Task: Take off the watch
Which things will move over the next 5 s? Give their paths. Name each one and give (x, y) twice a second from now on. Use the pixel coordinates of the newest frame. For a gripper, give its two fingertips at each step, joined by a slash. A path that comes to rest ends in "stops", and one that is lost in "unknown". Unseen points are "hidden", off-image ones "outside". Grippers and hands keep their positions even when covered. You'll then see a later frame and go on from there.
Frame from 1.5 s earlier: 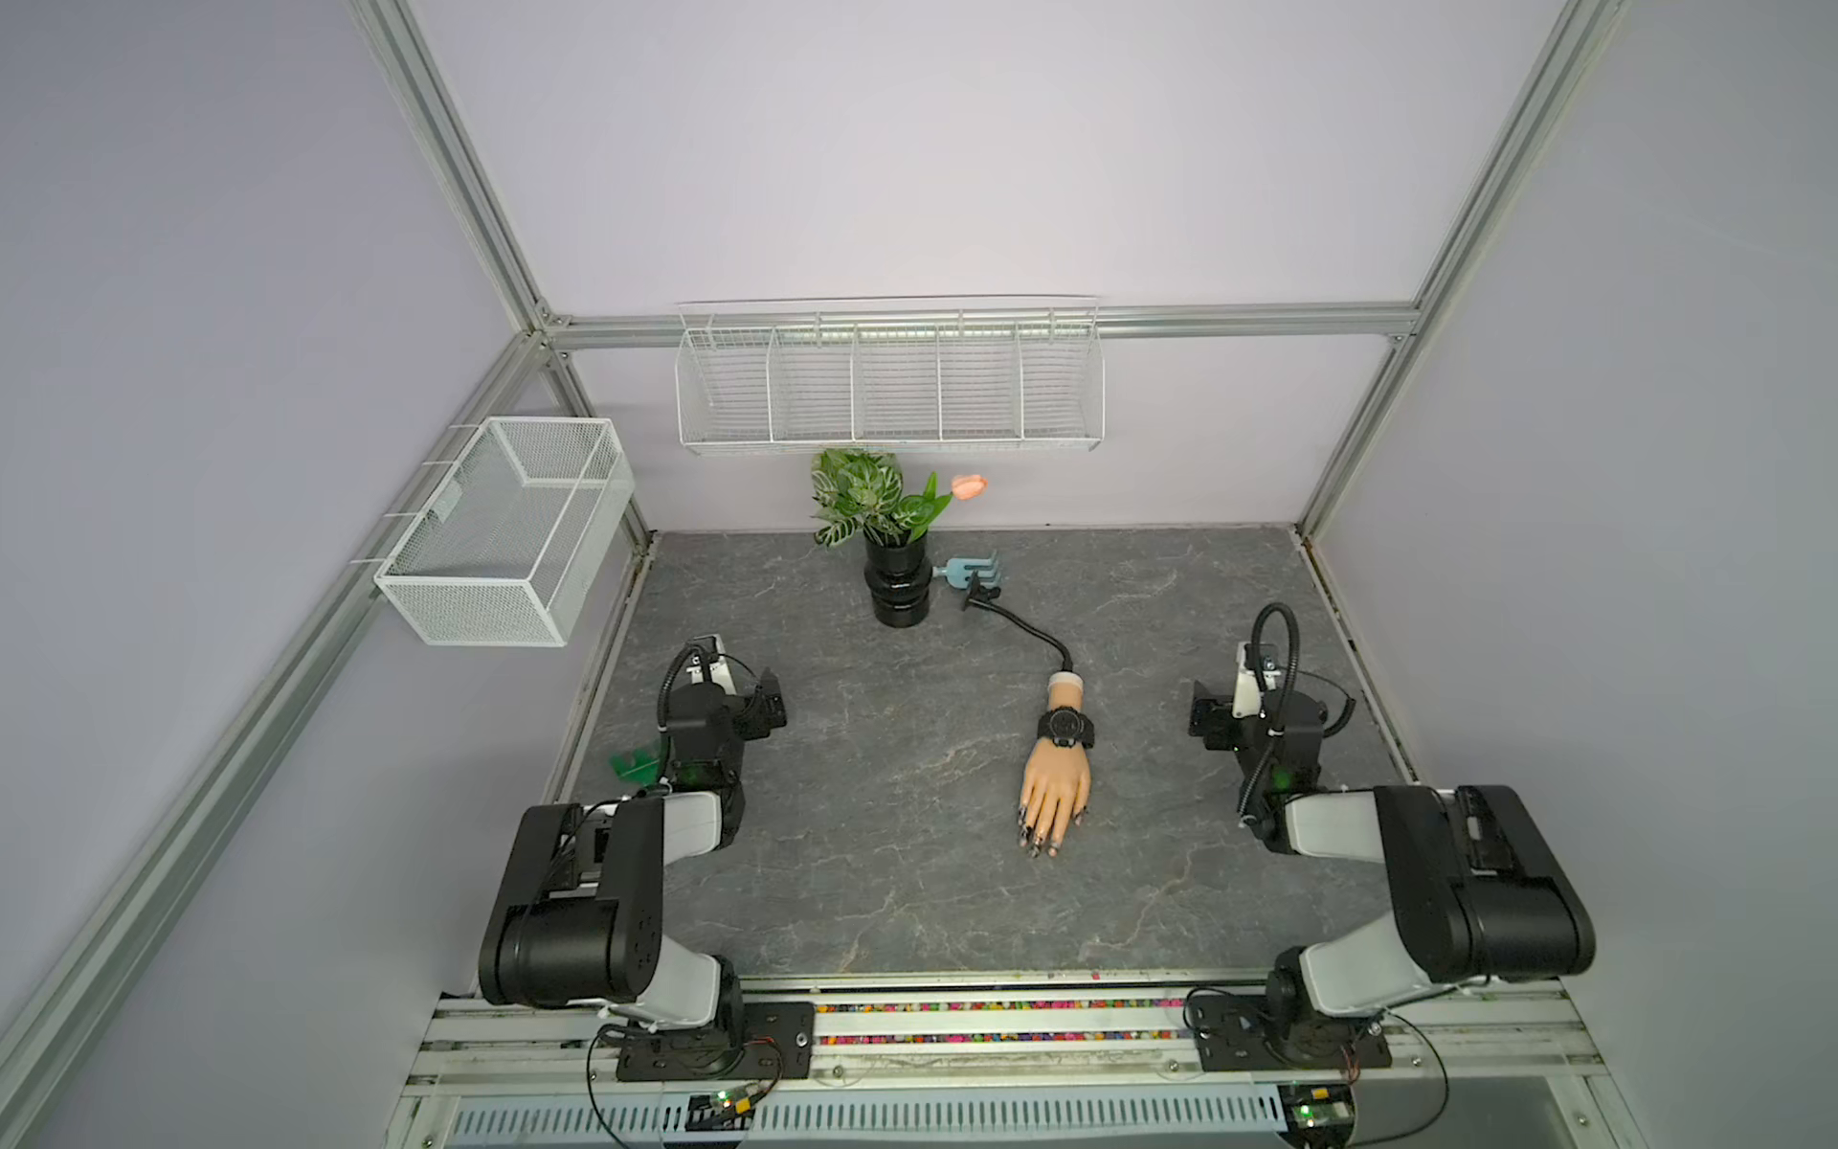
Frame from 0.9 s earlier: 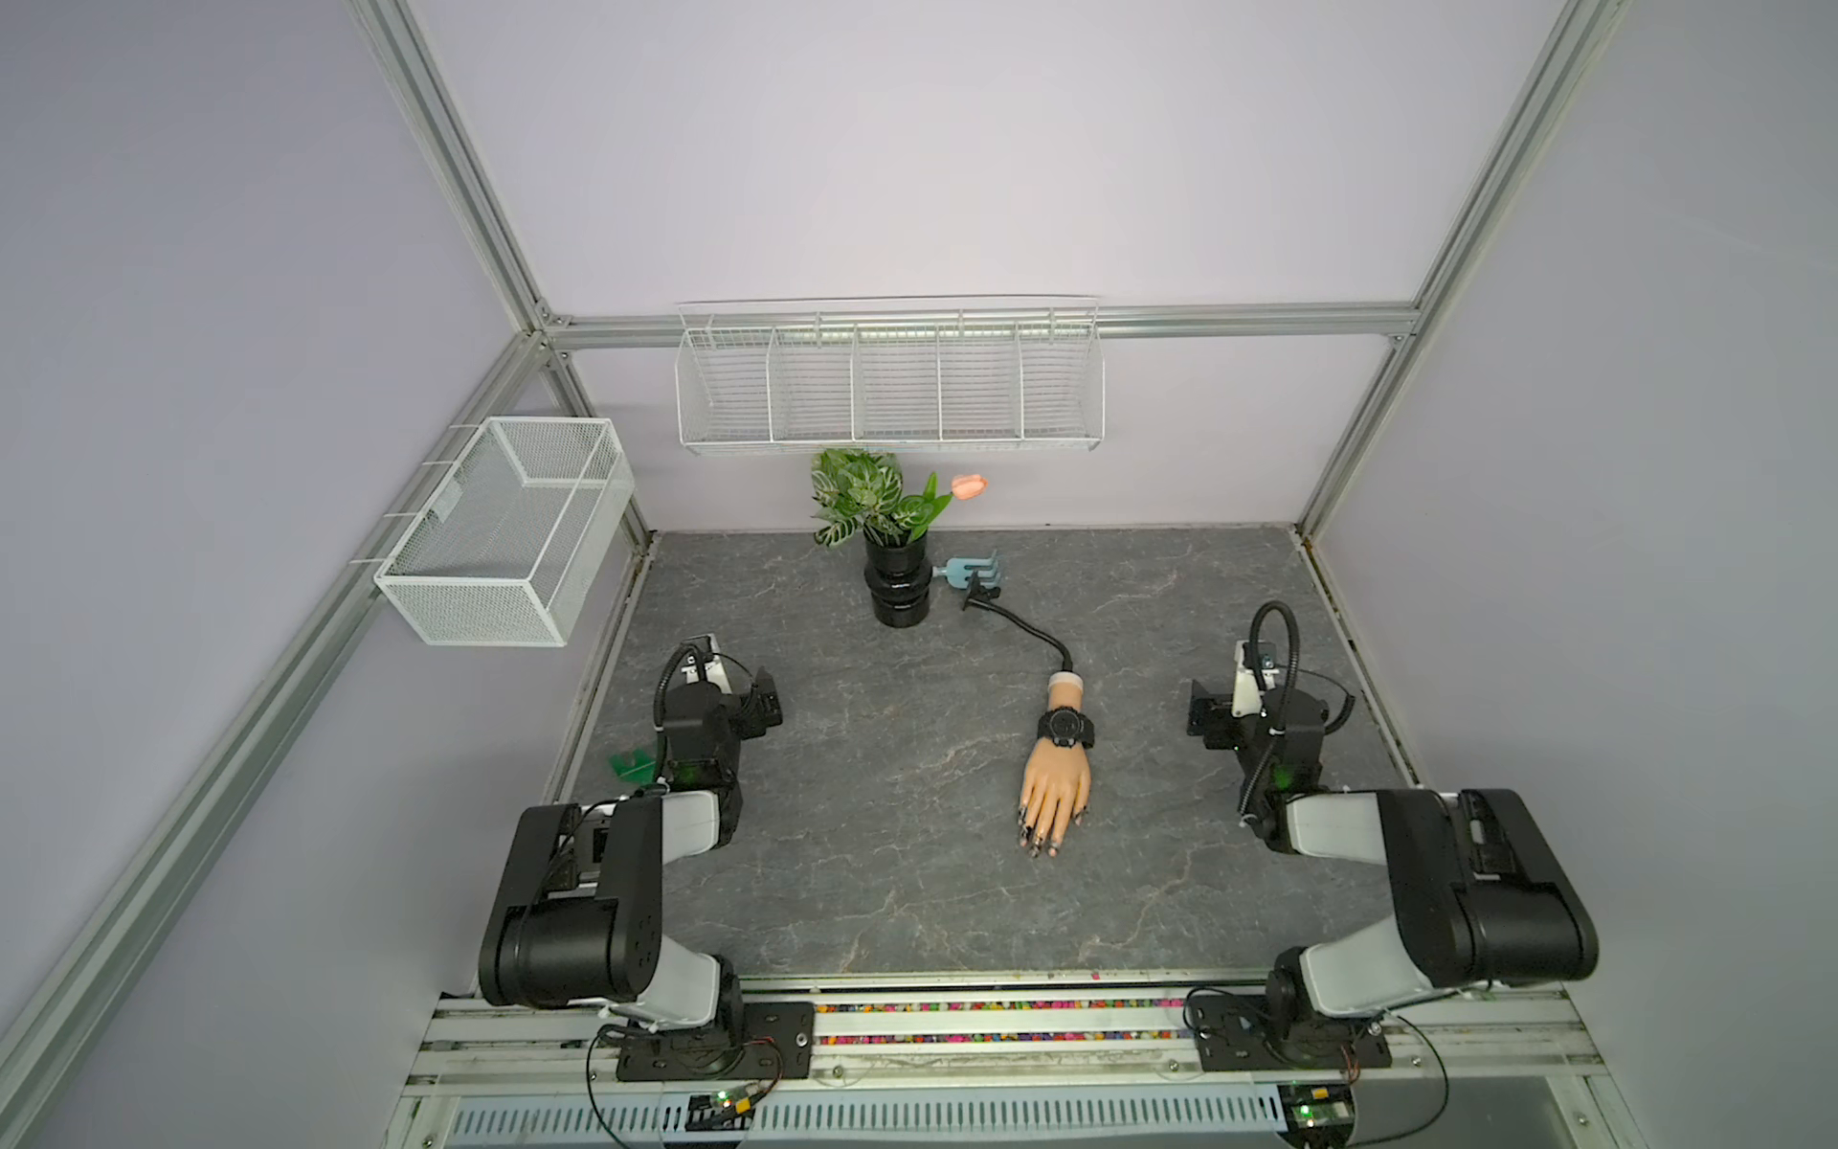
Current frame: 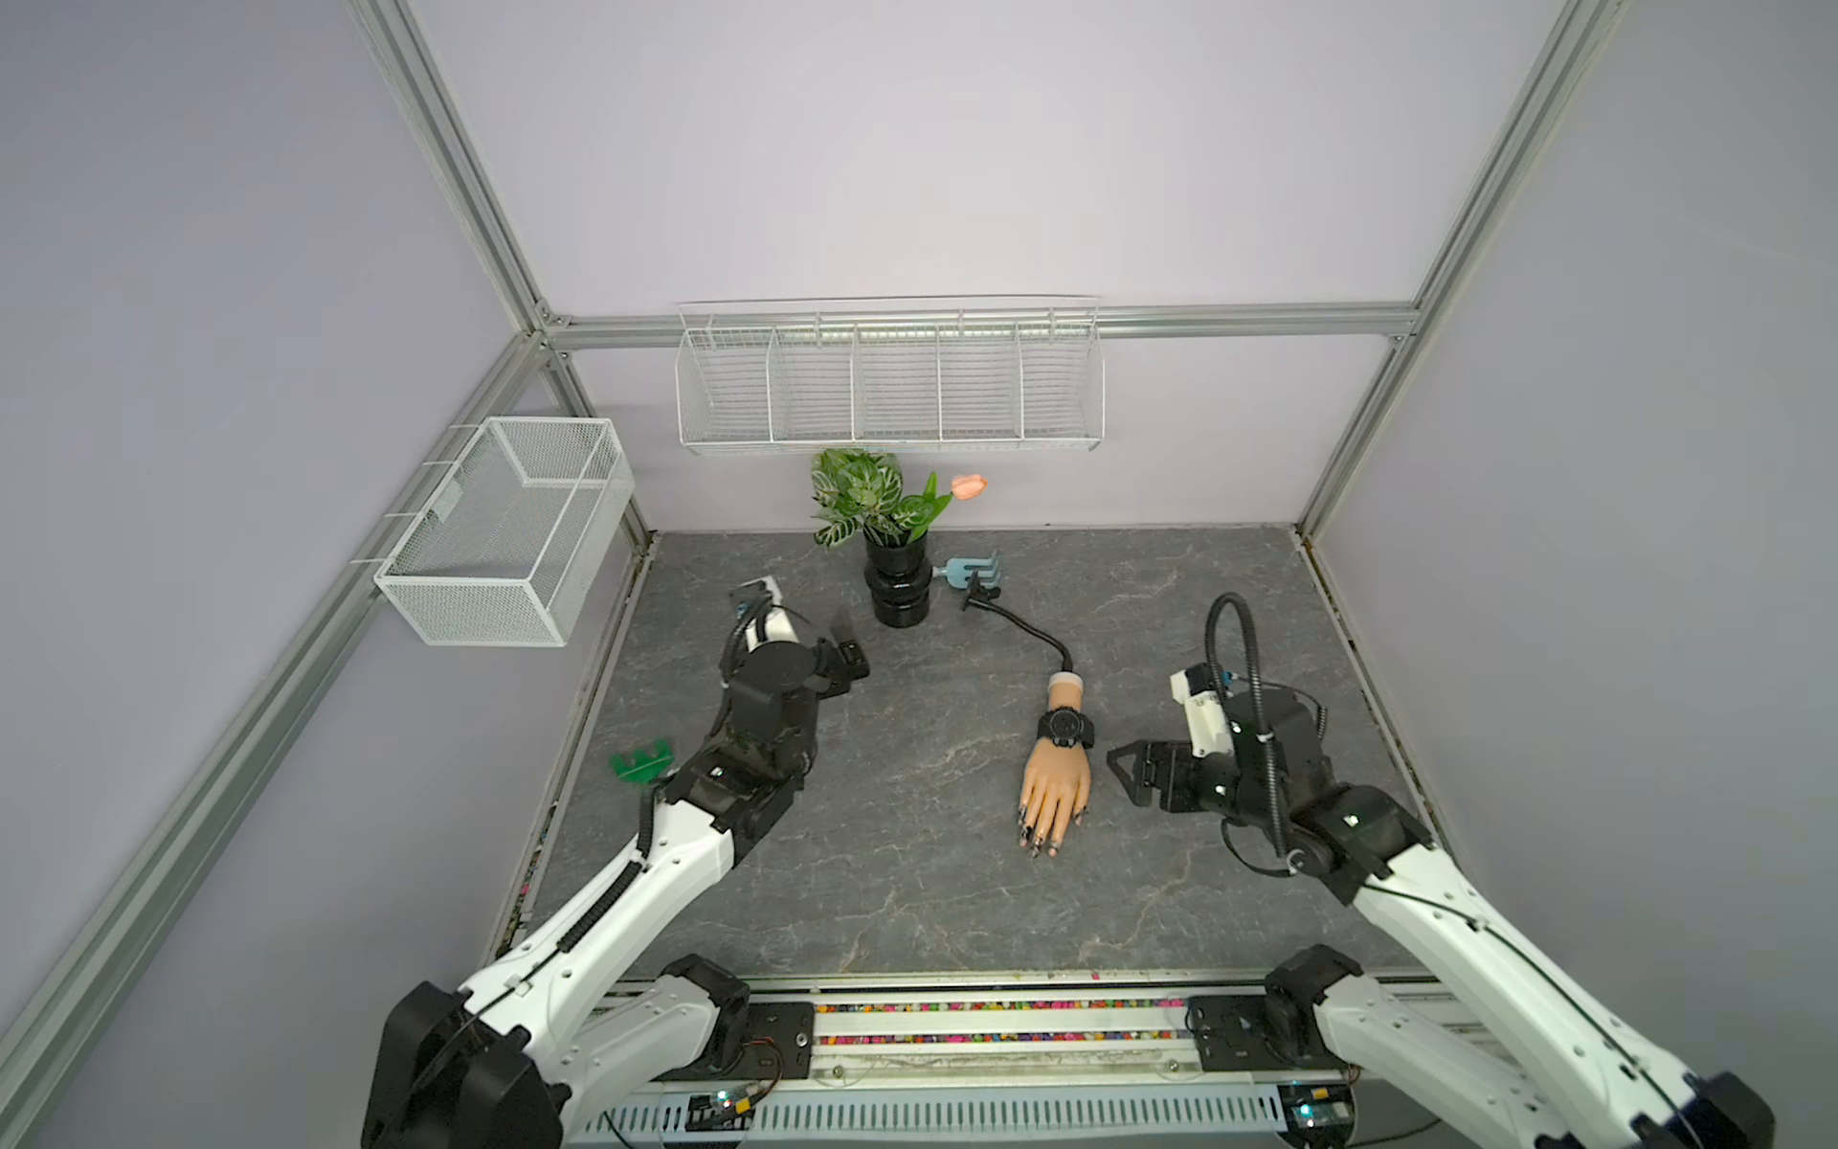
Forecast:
mannequin hand on gooseneck stand: (1054, 747) (1059, 748) (1064, 749) (1070, 753) (1067, 755) (1046, 754) (1014, 753) (1014, 753) (1020, 758) (1031, 758) (1008, 743)
robot's left gripper: (763, 632)/(841, 610) (1015, 708)/(1090, 725) (1032, 761)/(1100, 786) (1054, 779)/(1097, 789) (1065, 786)/(1102, 795) (1023, 739)/(1028, 743) (960, 717)/(1002, 739) (970, 748)/(1003, 751) (1000, 781)/(1027, 782) (1020, 790)/(1027, 789) (986, 765)/(999, 774)
robot's right gripper: (1111, 755)/(1165, 755) (1137, 733)/(1180, 755) (1152, 741)/(1194, 770) (1154, 738)/(1195, 766) (1161, 734)/(1201, 763) (1169, 723)/(1210, 752) (1156, 728)/(1196, 757) (1103, 741)/(1143, 755) (1108, 737)/(1151, 752) (1123, 731)/(1168, 746) (1134, 728)/(1180, 742)

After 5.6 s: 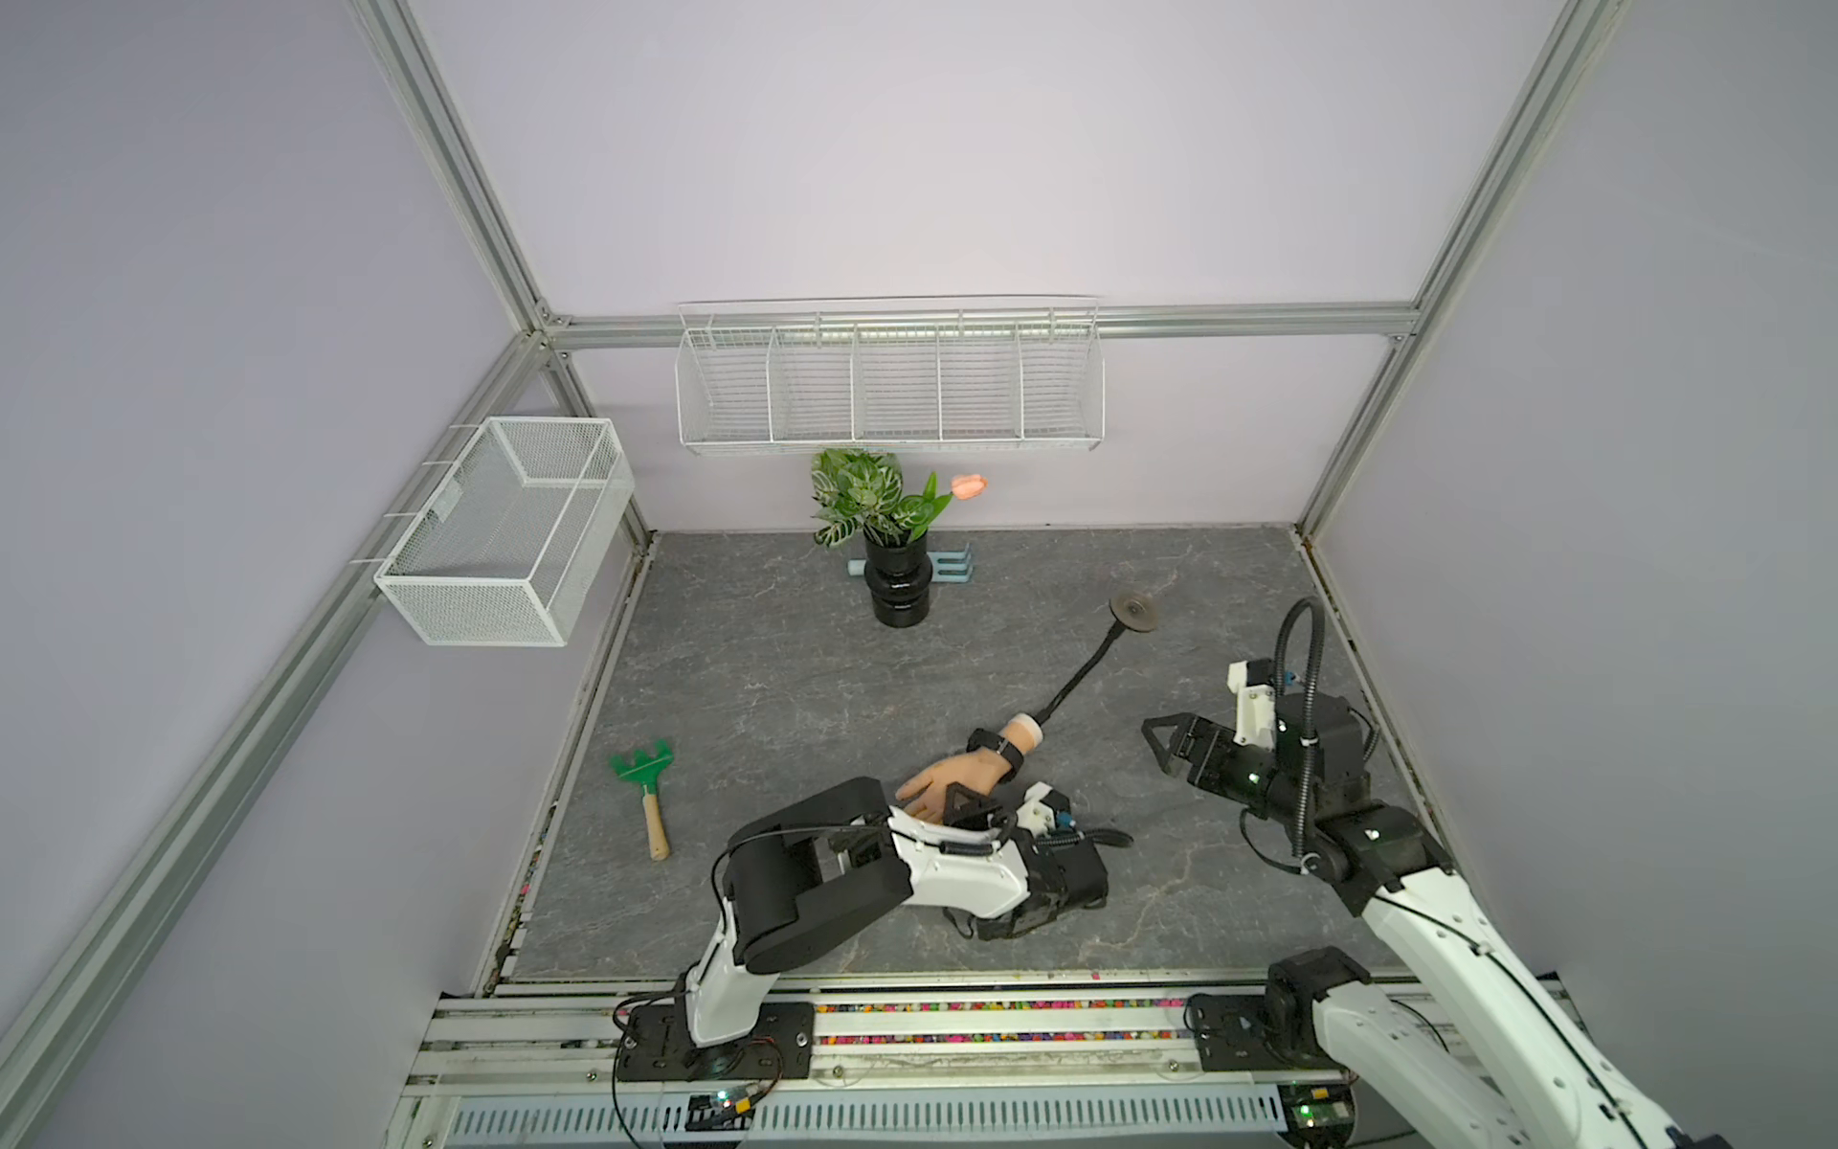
mannequin hand on gooseneck stand: (994, 755) (998, 767) (1003, 783) (1012, 795) (1024, 805) (1036, 815) (1037, 818) (1036, 820) (1034, 821) (1023, 815) (1025, 808)
black wristwatch: (994, 750) (1003, 755) (1012, 761) (1023, 768) (1035, 774) (1047, 781) (1046, 781) (1043, 782) (1040, 784) (1002, 781) (999, 774)
robot's left gripper: (953, 784)/(956, 795) (953, 759)/(978, 808) (919, 686)/(1001, 720) (934, 710)/(989, 718) (974, 739)/(1021, 763) (1030, 704)/(1034, 764) (1064, 741)/(1056, 792) (1062, 764)/(1055, 807) (1057, 773)/(1055, 789) (1024, 769)/(1024, 785) (1015, 752)/(1019, 766)
robot's right gripper: (1146, 724)/(1192, 741) (1149, 717)/(1194, 725) (1095, 691)/(1139, 674) (1007, 747)/(1048, 716) (1054, 759)/(1105, 728) (1070, 810)/(1116, 772) (1051, 820)/(1087, 763) (1071, 801)/(1118, 744) (1069, 810)/(1113, 753) (1026, 793)/(1054, 737) (1012, 788)/(1031, 753)

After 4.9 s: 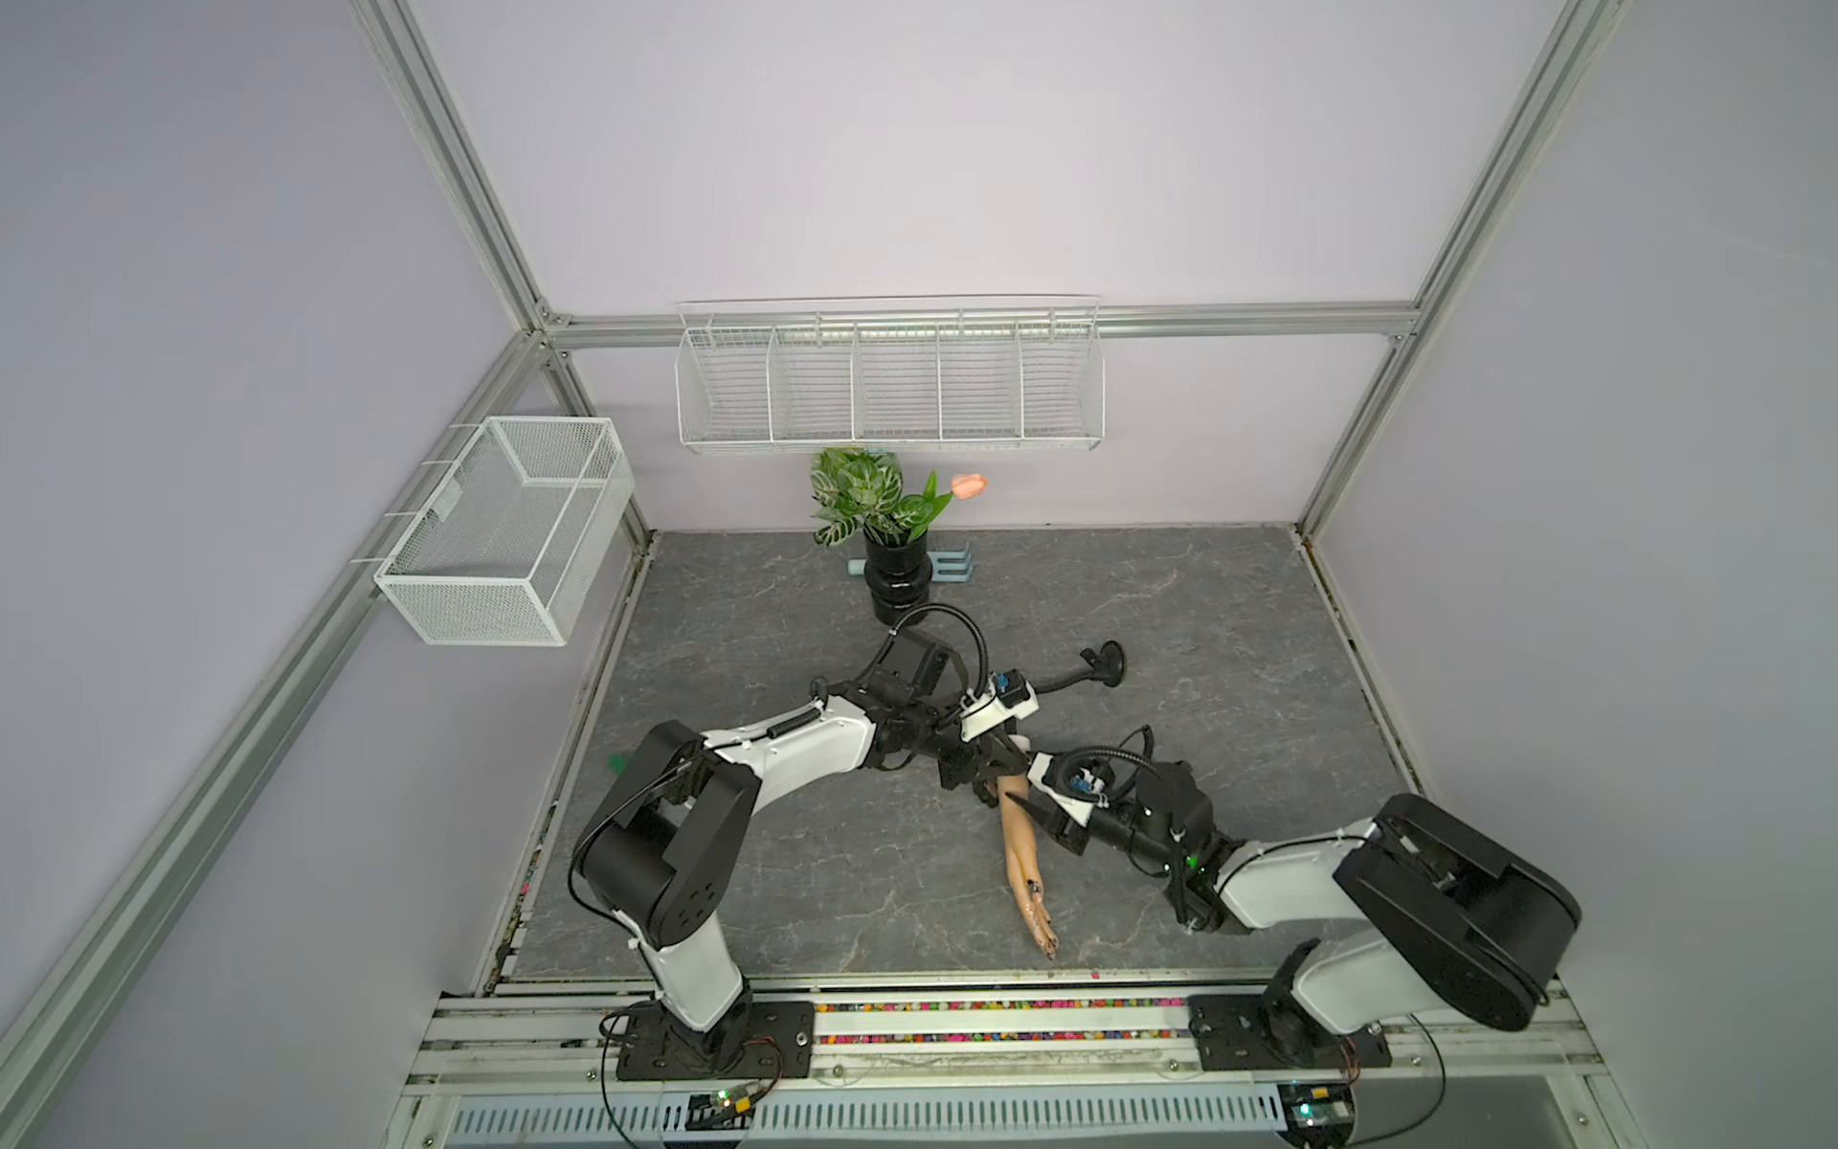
mannequin hand on gooseneck stand: (1025, 810) (1025, 796) (1037, 787) (1048, 779) (1068, 773) (1074, 778) (1073, 781) (1071, 787) stops
black wristwatch: (999, 776) (997, 767) (1002, 753) (1022, 733) (1044, 727) (1043, 747) (1040, 756) (1037, 764) stops
robot's left gripper: (1018, 753)/(1021, 767) (1022, 741)/(1027, 754) (1035, 726)/(1041, 737) (1028, 716)/(1036, 727) (976, 753)/(995, 772) (1010, 711)/(1033, 732) (1012, 730)/(1041, 755) (1037, 731)/(1062, 759) (1043, 753)/(1053, 767) stops
robot's right gripper: (1008, 789)/(1026, 752) (1022, 764)/(1042, 736) (1025, 744)/(1039, 731) (1037, 723)/(1039, 721) (1090, 708)/(1092, 707) (1060, 727)/(1062, 726) (1058, 736)/(1060, 734) (1058, 748)/(1061, 745) (1053, 753)/(1081, 732) (1060, 716)/(1091, 694) (1058, 750)/(1078, 738)

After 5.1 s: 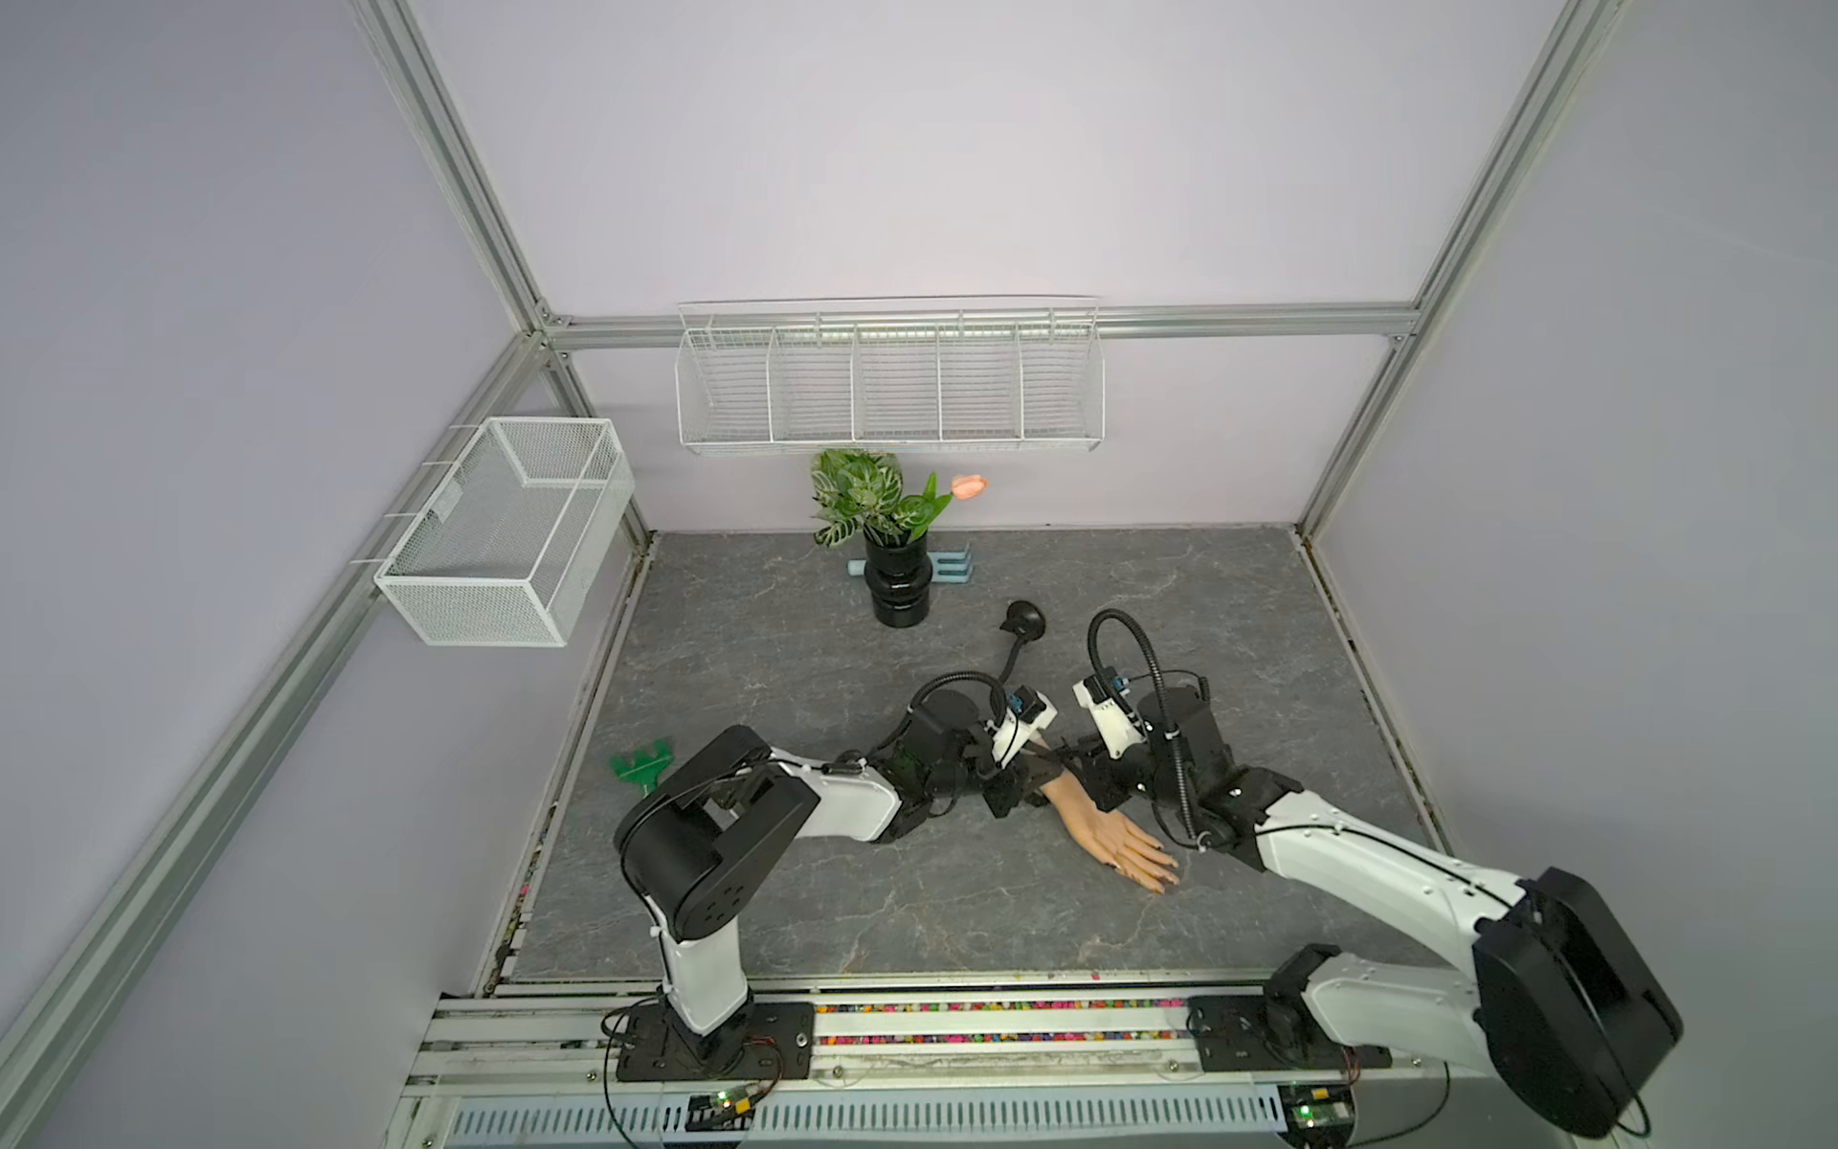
mannequin hand on gooseneck stand: (1080, 799) (1064, 801) (1054, 799) (1045, 797) (1040, 796) (1041, 795) (1042, 791) (1040, 785) (1038, 779) (1040, 765) (1051, 732)
black wristwatch: (1043, 773) (1029, 781) (1020, 779) (1011, 777) (1004, 776) (1004, 777) (1008, 775) (1009, 764) (1010, 754) (1016, 737) (1032, 709)
robot's left gripper: (1050, 758)/(1059, 772) (1030, 764)/(1040, 779) (1023, 759)/(1033, 771) (1021, 747)/(1023, 749) (1020, 689)/(1052, 712) (984, 750)/(1011, 766) (1012, 758)/(1036, 774) (1007, 766)/(1012, 769) (1027, 747)/(1031, 748) (1032, 720)/(1035, 720) (1042, 701)/(1044, 702)
robot's right gripper: (1060, 750)/(1077, 740) (1074, 737)/(1076, 736) (1062, 729)/(1089, 717) (1029, 769)/(1047, 744) (1048, 748)/(1073, 722) (1081, 730)/(1115, 714) (1088, 734)/(1125, 719) (1063, 757)/(1096, 732) (1027, 757)/(1055, 724) (1023, 727)/(1039, 709) (1021, 706)/(1035, 689)

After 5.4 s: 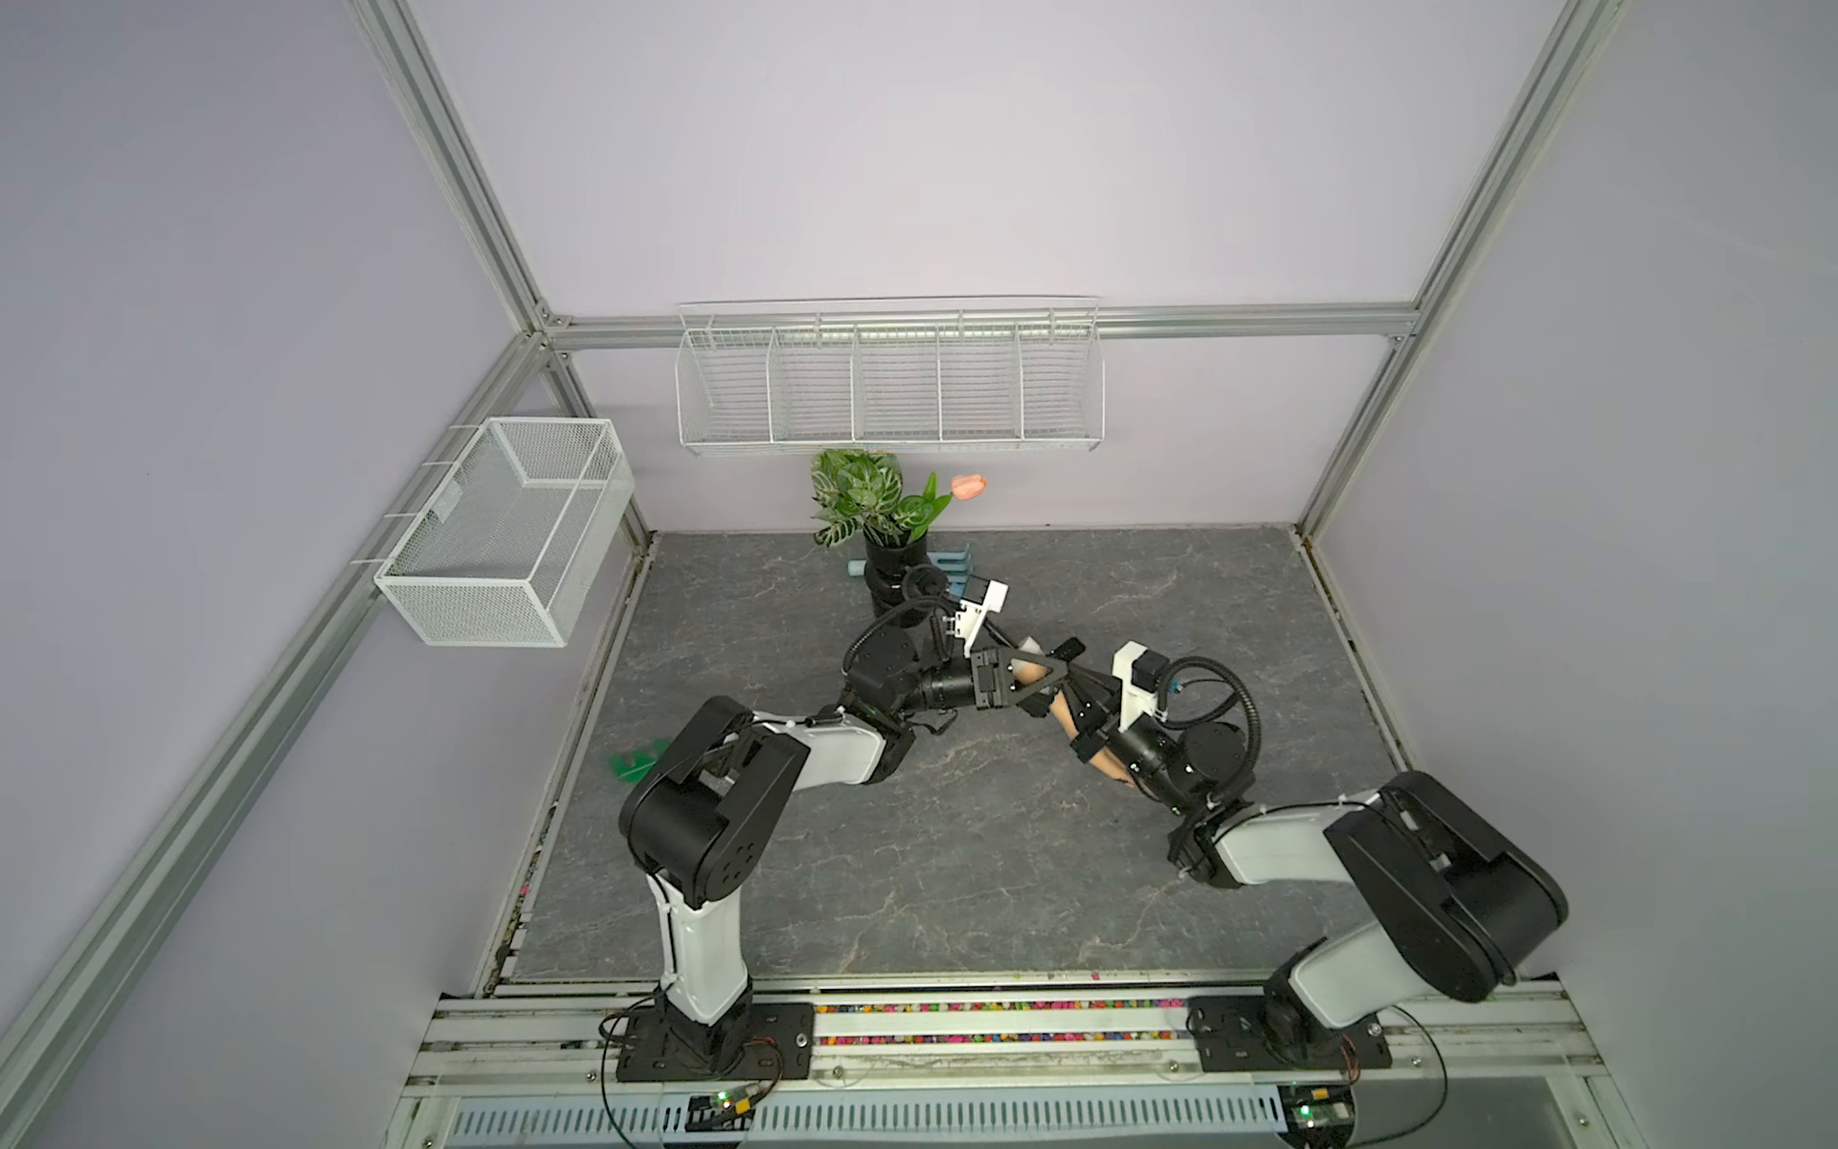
mannequin hand on gooseneck stand: (1060, 704) (1063, 706) (1070, 712) (1081, 724) (1090, 722) (1084, 721) (1069, 769) (1059, 830) (1056, 847) stops
black wristwatch: (1045, 684) (1049, 689) (1052, 697) (1054, 710) (1063, 703) (1061, 701) (1034, 731) (1024, 789) (1020, 805) stops
robot's left gripper: (1069, 673)/(1070, 673) (1084, 674)/(1084, 674) (1069, 684)/(1071, 684) (1077, 695)/(1078, 696) (1089, 691)/(1089, 691) (1088, 678)/(1089, 678) (1045, 704)/(1048, 706) (1037, 783)/(1040, 784) (1027, 805)/(1031, 807) stops
robot's right gripper: (1055, 666)/(1057, 664) (1077, 664)/(1078, 663) (1070, 676)/(1074, 673) (1066, 688)/(1093, 661) (1065, 682)/(1078, 665) (1074, 661)/(1086, 651) (1053, 693)/(1055, 690) (1044, 772)/(1047, 770) (1072, 755)/(1098, 738) (1052, 786)/(1074, 766) (1050, 779)/(1059, 770)

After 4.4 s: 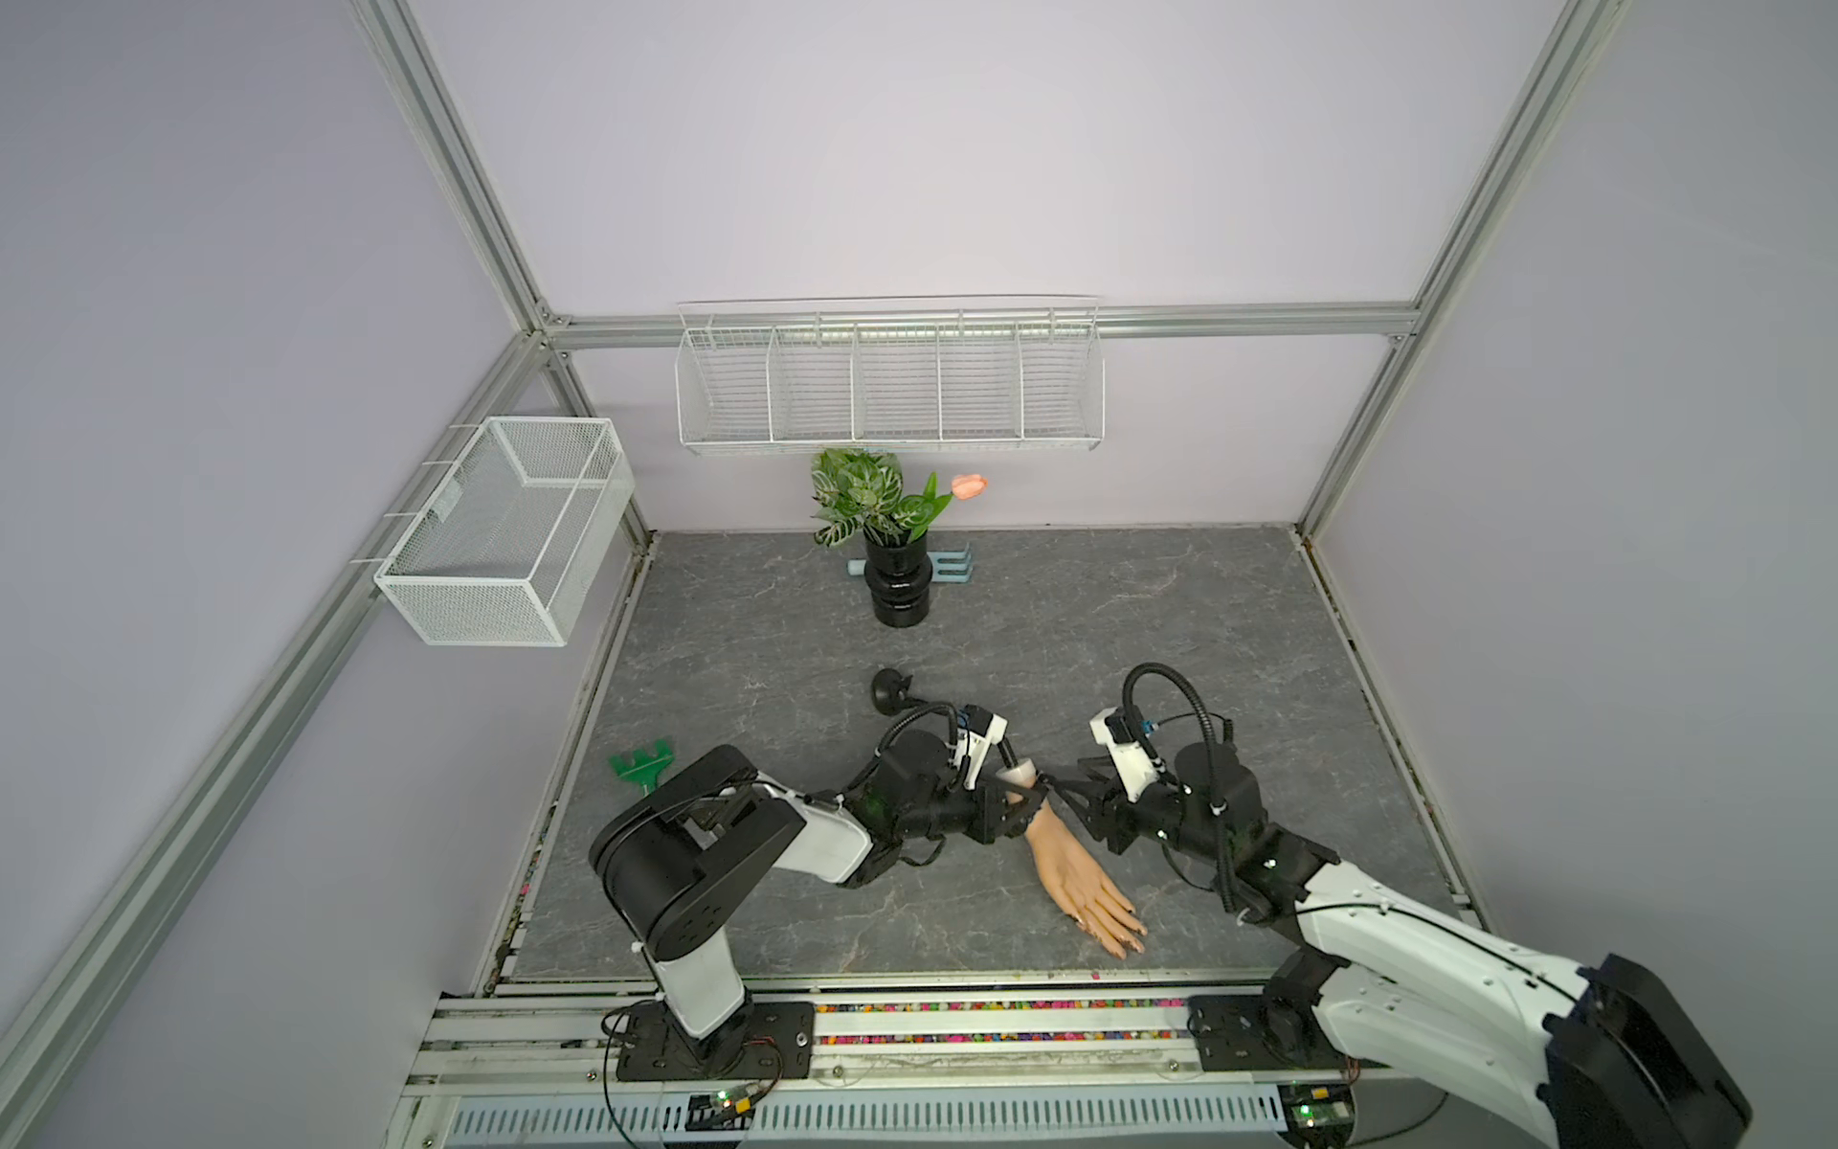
mannequin hand on gooseneck stand: (1054, 847) (1054, 847) (1052, 846) (1051, 845) (1051, 845) (1051, 845) (1051, 847) (1049, 848) (1041, 849) (1034, 845) (1011, 850)
black wristwatch: (1022, 807) (1022, 807) (1022, 803) (1019, 801) (1017, 801) (1017, 801) (1017, 801) (1014, 803) (996, 811) (971, 816) (905, 836)
robot's left gripper: (1029, 804)/(1032, 805) (1027, 805)/(1031, 806) (1026, 805)/(1030, 806) (1022, 805)/(1026, 806) (1021, 804)/(1025, 806) (1022, 804)/(1025, 806) (1022, 804)/(1026, 805) (1020, 806)/(1024, 807) (1003, 819)/(1006, 820) (969, 827)/(974, 828) (902, 832)/(908, 832)
robot's right gripper: (1054, 781)/(1076, 762) (1047, 786)/(1059, 773) (1055, 760)/(1058, 757) (1066, 748)/(1067, 748) (1051, 753)/(1055, 750) (1085, 739)/(1128, 726) (1040, 796)/(1071, 770) (1040, 765)/(1047, 760) (1048, 756)/(1052, 754) (1023, 777)/(1055, 743) (1000, 806)/(1038, 765)

